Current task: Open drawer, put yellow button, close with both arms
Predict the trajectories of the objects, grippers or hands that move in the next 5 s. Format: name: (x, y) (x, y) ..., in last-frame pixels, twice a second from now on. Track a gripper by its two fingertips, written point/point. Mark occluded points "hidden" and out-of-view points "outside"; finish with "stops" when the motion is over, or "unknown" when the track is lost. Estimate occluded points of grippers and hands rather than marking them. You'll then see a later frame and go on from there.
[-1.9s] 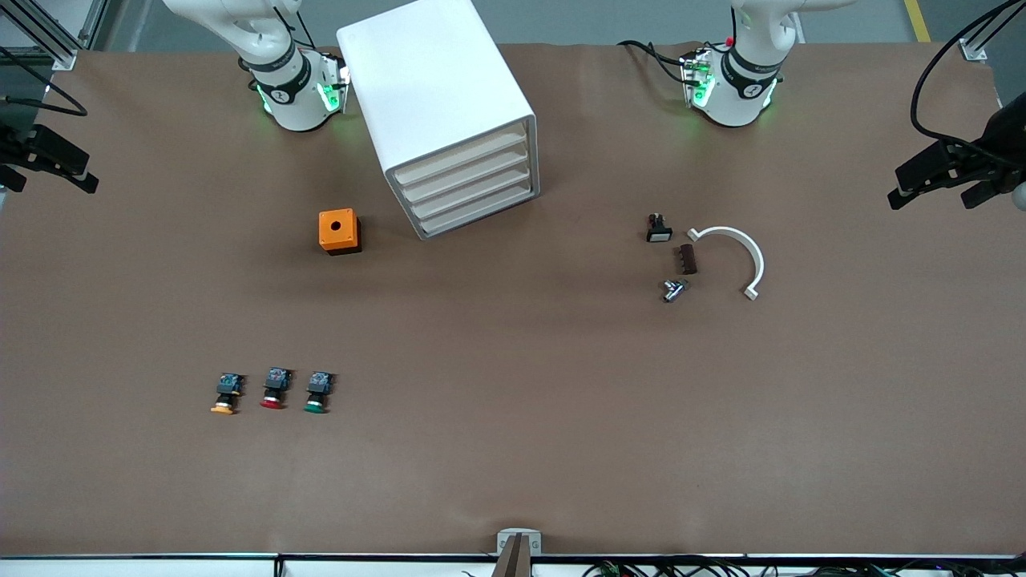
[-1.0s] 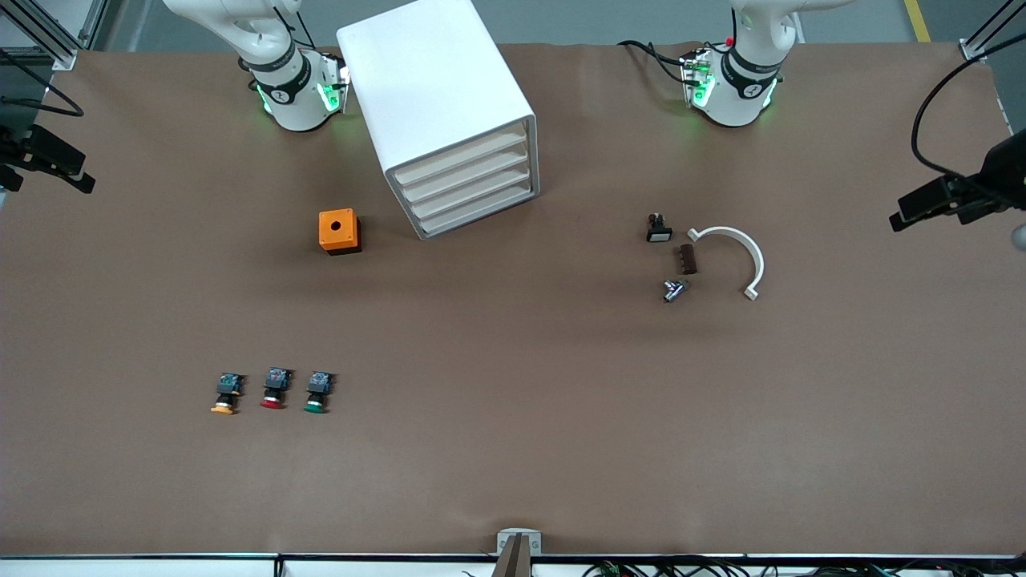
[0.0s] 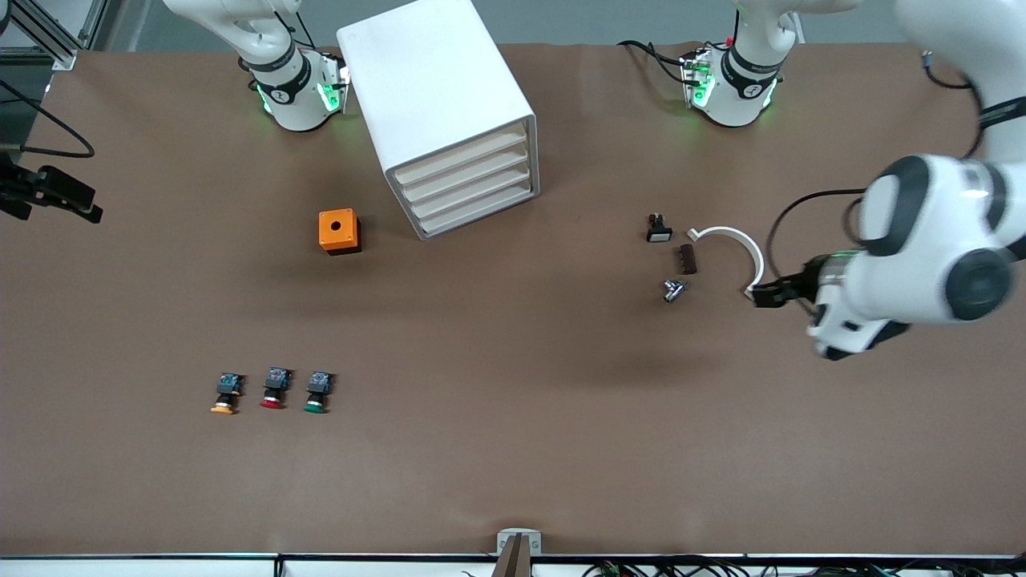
yellow push button: (228, 394) (228, 394) (228, 394) (228, 394) (228, 394) (222, 389) (215, 384) (201, 334) (261, 287) (351, 249) (418, 216)
white cabinet drawer: (439, 99) (439, 99) (439, 99) (439, 99) (439, 99) (439, 99) (439, 99) (439, 99) (439, 99) (441, 105) (460, 151)
robot's left gripper: (754, 291)/(802, 270) (662, 280)/(695, 244) (603, 260)/(616, 214) (555, 235)/(558, 193) (526, 223)/(527, 189) (507, 214)/(506, 183) (484, 183)/(482, 159) (475, 162)/(472, 144) (470, 143)/(468, 138) (473, 151)/(472, 148) (494, 187)/(493, 184)
robot's right gripper: (30, 215)/(97, 218) (79, 301)/(137, 305) (147, 368)/(195, 374) (188, 382)/(230, 389) (203, 379)/(244, 385) (216, 384)/(240, 388) (214, 374)/(232, 377) (205, 313)/(224, 322) (256, 269)/(274, 281) (360, 233)/(376, 248) (430, 200)/(444, 216)

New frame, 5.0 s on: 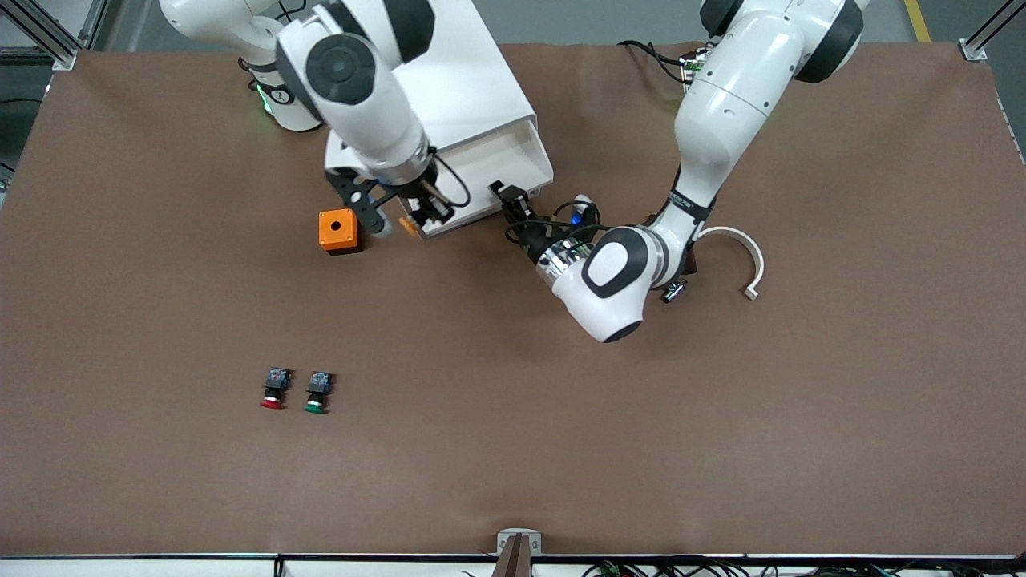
yellow push button: (417, 216) (479, 186) (501, 184) (507, 191) (510, 192) (510, 192) (510, 192) (510, 192) (510, 192) hidden hidden
white cabinet drawer: (460, 151) (471, 175) (473, 178) (473, 178) (473, 178) (473, 178) (473, 178) (473, 178) (473, 178) (468, 169) (453, 137)
robot's left gripper: (493, 186)/(493, 183) (511, 209)/(510, 205) (518, 225)/(516, 204) (532, 251)/(539, 217) (545, 268)/(559, 227) (556, 286)/(581, 245) (554, 306)/(587, 272) (542, 318)/(581, 289) (521, 290)/(561, 263) (488, 247)/(529, 225) (466, 217)/(507, 197)
robot's right gripper: (428, 201)/(442, 217) (485, 173)/(498, 189) (509, 172)/(520, 188) (514, 178)/(524, 194) (500, 174)/(526, 209) (375, 217)/(419, 245) (211, 241)/(266, 251) (73, 235)/(137, 232) (33, 223)/(102, 222) (34, 209)/(103, 209) (19, 183)/(89, 182)

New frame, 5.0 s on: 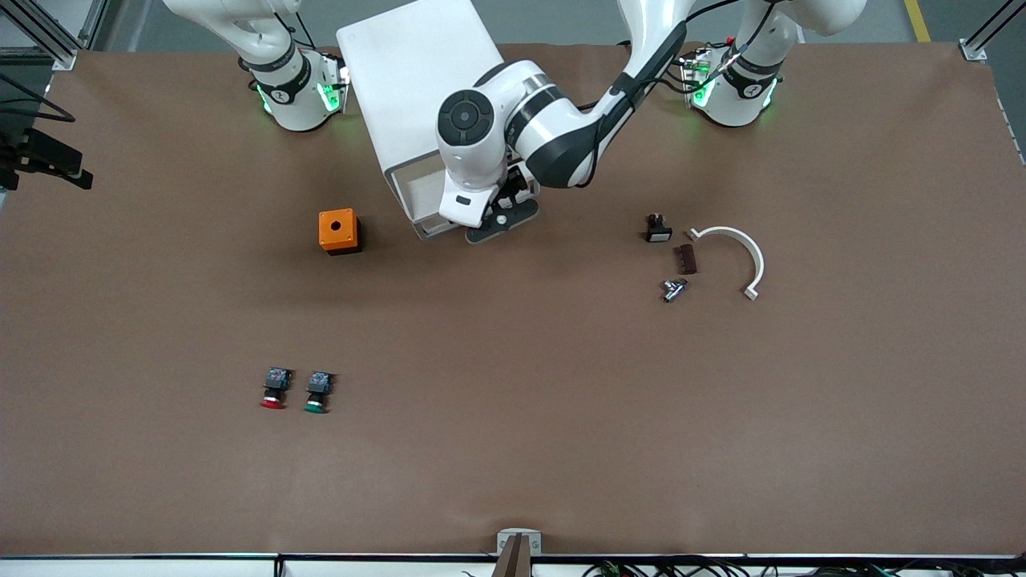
white cabinet drawer: (454, 138) (441, 103) stops
robot's left gripper: (466, 217)/(507, 198) (450, 192)/(491, 174) (443, 181)/(483, 161) (443, 184)/(482, 163) (459, 223)/(498, 197) (500, 246)/(546, 220) (644, 214)/(700, 192) (848, 199)/(913, 190) (913, 208)/(977, 204) (883, 218)/(947, 215) (885, 230)/(949, 226)

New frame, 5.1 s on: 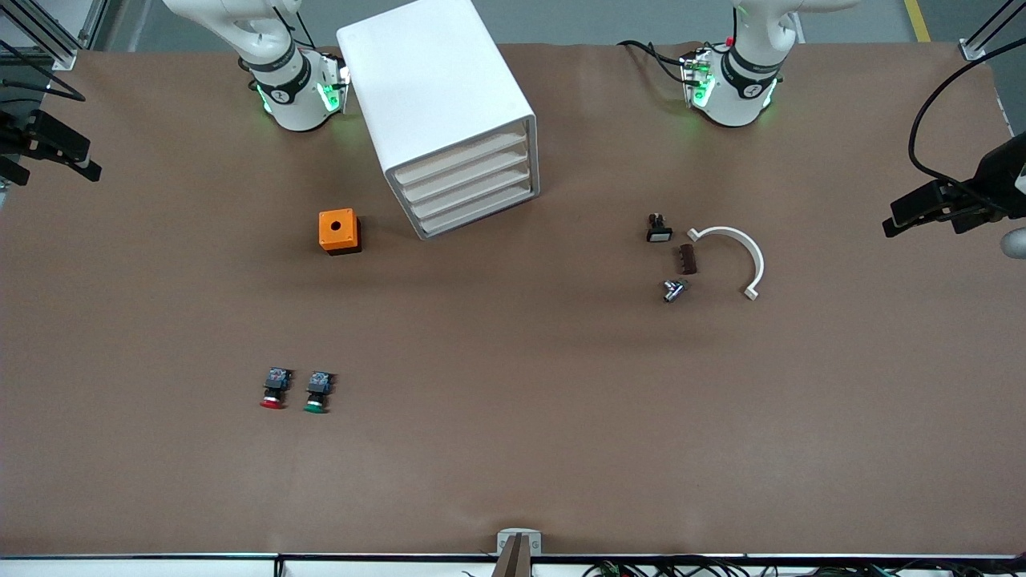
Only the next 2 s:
robot's left gripper: (887, 231)/(951, 228) (903, 240)/(970, 236) (906, 215)/(974, 213) (904, 211)/(972, 209) (893, 216)/(960, 214)

